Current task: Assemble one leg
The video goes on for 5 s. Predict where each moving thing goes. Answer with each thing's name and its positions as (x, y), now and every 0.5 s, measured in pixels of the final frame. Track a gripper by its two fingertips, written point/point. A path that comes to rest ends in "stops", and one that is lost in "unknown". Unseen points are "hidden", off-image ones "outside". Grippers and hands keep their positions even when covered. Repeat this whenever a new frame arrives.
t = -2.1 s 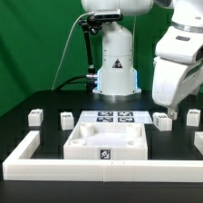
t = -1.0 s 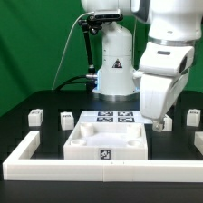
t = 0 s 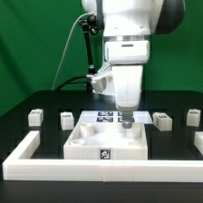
white square tabletop: (107, 142) (107, 142) (107, 142) (107, 142) (108, 142) (111, 144) (114, 144) (115, 144) (115, 144) (115, 144) (110, 144)
gripper: (126, 127)/(126, 118) (120, 127)/(122, 118) (110, 127)/(113, 117) (102, 131)/(106, 120) (102, 134)/(106, 123) (103, 128)/(104, 127) (103, 127)/(103, 127) (103, 129)/(102, 122) (104, 138)/(102, 125) (103, 137)/(102, 126) (103, 132)/(102, 131)

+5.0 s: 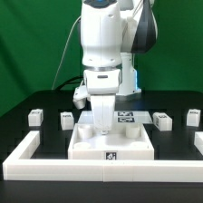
white square tabletop: (110, 144) (121, 144) (133, 145) (149, 147) (164, 149) stops
gripper: (103, 132)/(102, 131) (103, 132)/(102, 131) (131, 132)/(130, 131) (146, 134)/(146, 133) (152, 139)/(152, 138) (153, 141)/(151, 136) (154, 145)/(150, 133) (154, 139)/(150, 127) (153, 120)/(152, 111) (147, 120)/(158, 112) (146, 120)/(168, 114)

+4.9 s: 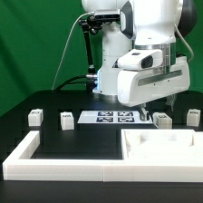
white table leg: (193, 118) (193, 118) (193, 118) (193, 118) (193, 118) (193, 118) (193, 118) (193, 118) (192, 118) (190, 114) (191, 104)
gripper: (146, 120)/(167, 113) (149, 114)/(176, 111) (154, 111)/(181, 110) (171, 108)/(198, 107) (170, 107)/(196, 107) (173, 104)/(199, 104) (176, 108)/(201, 109) (178, 115)/(201, 116) (184, 115)/(198, 116) (185, 115)/(196, 116) (184, 107)/(195, 107)

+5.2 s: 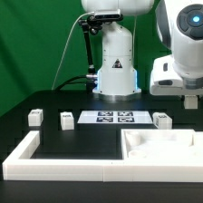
white table leg: (191, 101) (193, 100) (195, 100) (196, 99) (195, 96) (195, 94) (201, 102) (201, 110) (200, 118) (201, 125) (201, 129)
gripper: (185, 100)/(196, 100) (186, 104)/(198, 104) (186, 99)/(199, 98) (192, 99)/outside (184, 93)/(196, 92) (184, 93)/(197, 91) (198, 103)/outside (196, 106)/outside (193, 114)/outside (196, 125)/outside (195, 129)/outside

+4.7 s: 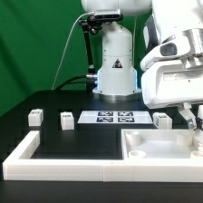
white table leg: (201, 128) (200, 129) (200, 132) (199, 134) stops
gripper: (198, 128)/outside (192, 129)/outside (192, 129)/outside (192, 130)/outside (191, 136)/outside (182, 137)/outside (182, 137)/outside (186, 126)/outside (187, 133)/outside (190, 129)/outside (192, 128)/outside

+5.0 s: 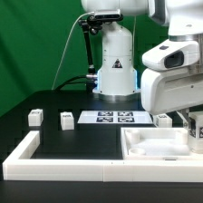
white table leg: (198, 135) (199, 135) (200, 135) (200, 136) (199, 136) (199, 136) (199, 136) (196, 132) stops
gripper: (192, 128)/outside (191, 127)/outside (196, 127)/outside (199, 127)/outside (188, 127)/outside (193, 129)/outside (193, 131)/outside outside outside (201, 130)/outside (180, 131)/outside

